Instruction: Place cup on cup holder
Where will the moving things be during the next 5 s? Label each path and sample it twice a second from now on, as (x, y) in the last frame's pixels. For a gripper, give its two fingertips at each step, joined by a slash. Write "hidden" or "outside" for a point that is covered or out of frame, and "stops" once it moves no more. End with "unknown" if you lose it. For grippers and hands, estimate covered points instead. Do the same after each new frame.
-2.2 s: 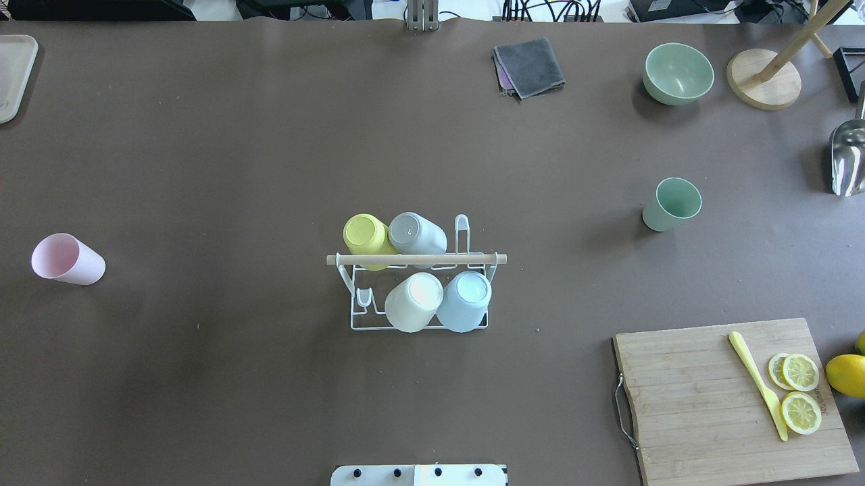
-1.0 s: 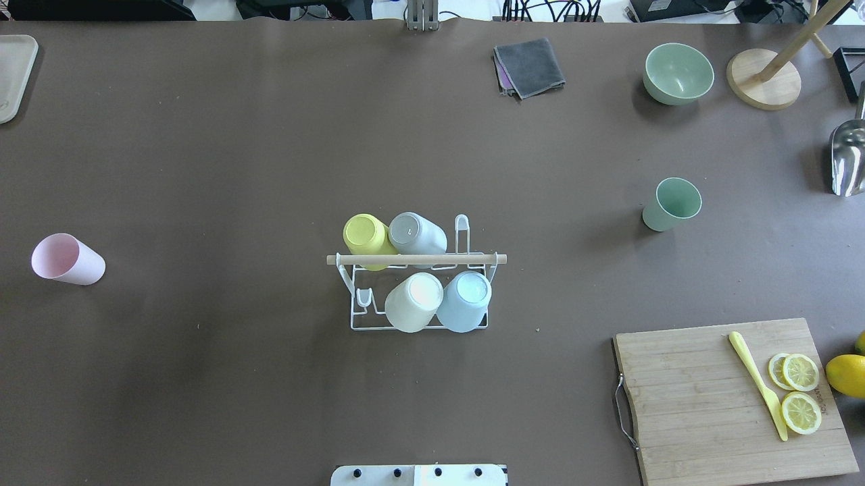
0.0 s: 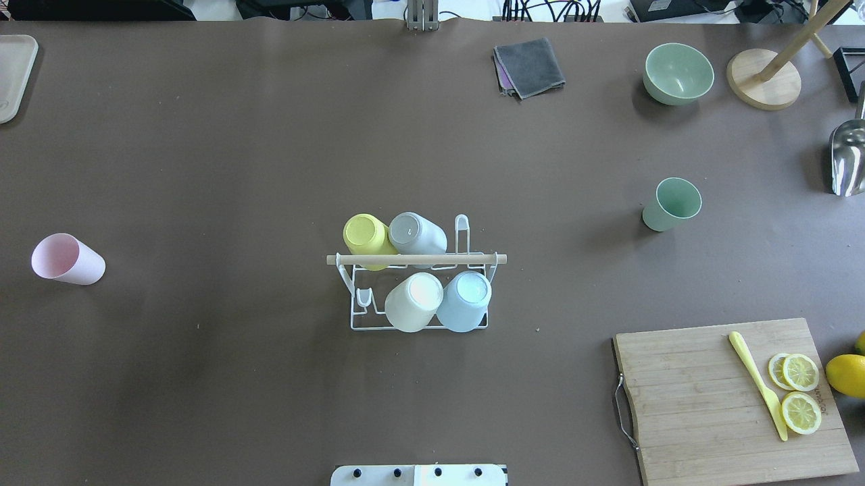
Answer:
robot's left gripper: outside outside outside outside outside outside outside outside outside outside outside/(35, 120)
robot's right gripper: outside outside (829, 182)/outside (734, 175)/(778, 157) (672, 174)/(716, 154) (638, 189)/(680, 163) (633, 196)/(667, 163) (637, 193)/(661, 155) (639, 218)/(658, 181) (648, 225)/(663, 186) (652, 227)/(664, 187)

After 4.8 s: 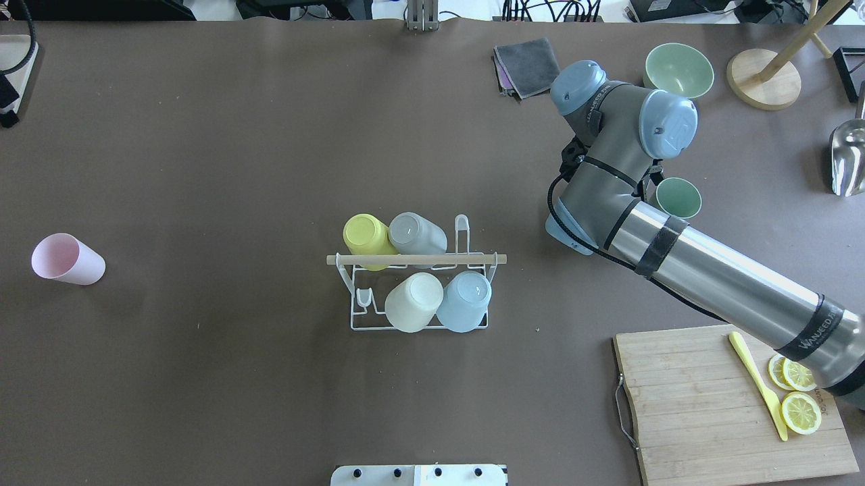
mint green cup: (672, 204) (672, 204) (672, 204) (673, 204) (675, 204) (676, 204) (679, 204) (683, 205) (685, 205) stops
robot's left gripper: outside/(20, 125) outside/(36, 123) outside/(47, 158) (40, 184)/(85, 194) (64, 206)/(108, 217) (80, 221)/(121, 237) (82, 229)/(122, 246) (82, 234)/(123, 250) (80, 234)/(121, 251) (85, 245)/(126, 262) (82, 249)/(123, 267)
robot's right gripper: (649, 227)/(663, 187) (656, 228)/(666, 188) (660, 232)/(668, 191) (663, 232)/(671, 191) (665, 232)/(673, 191) (669, 233)/(676, 192) (675, 233)/(681, 192) (678, 234)/(683, 193) (681, 234)/(686, 193) stops

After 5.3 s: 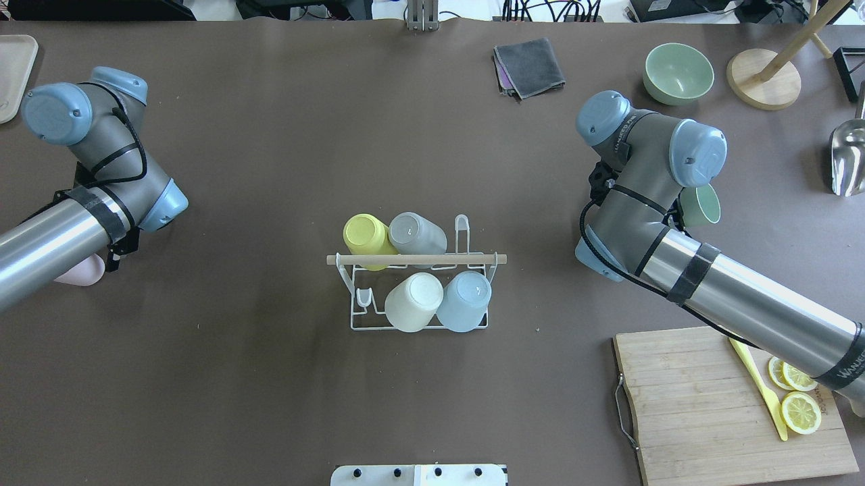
pink cup: (68, 259) (67, 259) (66, 261) (63, 258) (54, 250) (44, 241) (25, 217) (18, 165) (44, 124) (115, 110) (210, 119)
mint green cup: (691, 207) (691, 210) (692, 210) (693, 208) hidden hidden (687, 151) (661, 154) (615, 146) (572, 137) (521, 164)
robot's left gripper: (78, 248)/(118, 267) (71, 249)/(112, 268) (68, 251)/(108, 271) (68, 253)/(106, 273) (72, 261)/(100, 275) (62, 252)/(90, 267) (25, 204)/(52, 222) (17, 147)/(44, 168) (46, 118)/(68, 144) (120, 93)/(142, 119) (227, 109)/(248, 133)
robot's right gripper: (688, 237)/(692, 198) (689, 238)/(693, 201) (691, 235)/(694, 204) (695, 228)/(697, 197) (703, 211)/(703, 179) (695, 196)/(695, 161) (676, 179)/(678, 143) (640, 180)/(647, 144) (588, 167)/(601, 131) (542, 150)/(561, 116) (486, 172)/(508, 142)

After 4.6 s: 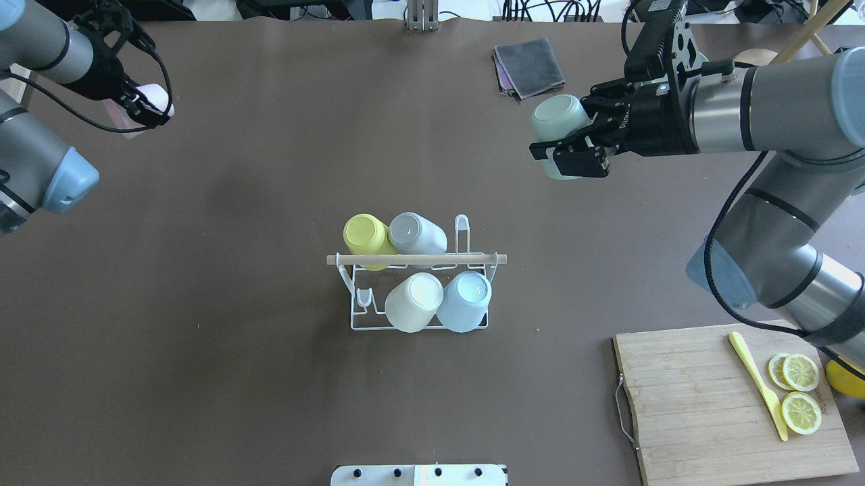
pink cup: (139, 109) (235, 123) (285, 139) (331, 156) (345, 191) (347, 232) (345, 252) (351, 265) (358, 274) stops
mint green cup: (562, 135) (506, 175) (489, 183) (475, 188) (471, 189) (470, 189) (471, 188) (465, 192) (457, 201) (456, 215) (456, 215)
robot's left gripper: (150, 94)/(172, 119) (245, 108)/(266, 132) (282, 83)/(303, 108) (335, 118)/(360, 146) (346, 173)/(373, 204) (348, 203)/(377, 239) (345, 225)/(372, 261) (355, 240)/(381, 276) (360, 247)/(386, 283) stops
robot's right gripper: (529, 150)/(549, 117) (475, 183)/(497, 153) (450, 192)/(473, 162) (442, 197)/(464, 167) (440, 197)/(463, 167) (440, 196)/(463, 166) (441, 196)/(464, 166) (438, 197)/(461, 168) (426, 208)/(451, 179) (425, 223)/(449, 193) (427, 224)/(450, 194)

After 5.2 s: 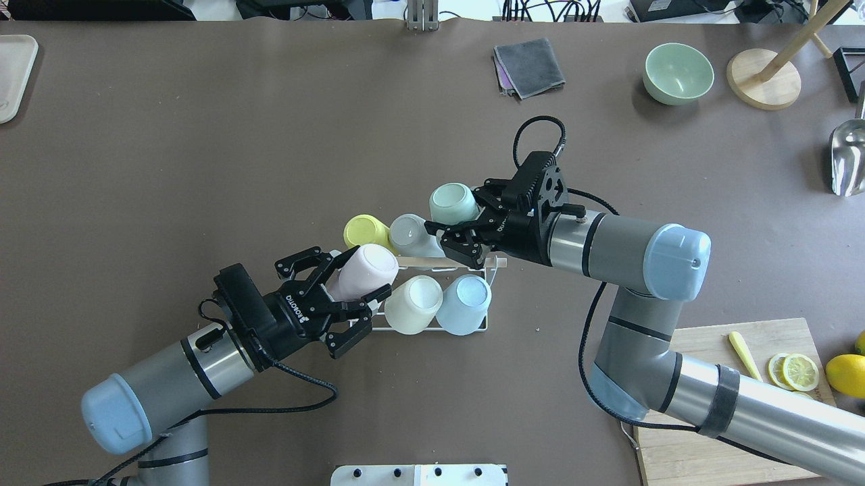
pink cup: (362, 277) (363, 280) (366, 297) stops
mint green cup: (456, 215) (457, 219) (466, 235) stops
robot's left gripper: (364, 251)/(390, 285) (363, 250)/(389, 286) (352, 246)/(386, 295) (344, 212)/(382, 263) (334, 147)/(376, 195) (248, 71)/(291, 110) (121, 26)/(169, 55) (62, 60)/(117, 86) (16, 107)/(70, 128) outside/(9, 151) outside
robot's right gripper: (426, 223)/(450, 194) (423, 229)/(455, 189) (422, 229)/(455, 188) (417, 227)/(451, 187) (412, 233)/(455, 193) (469, 222)/(516, 186) (600, 212)/(646, 189) (751, 230)/(804, 223) outside outside outside

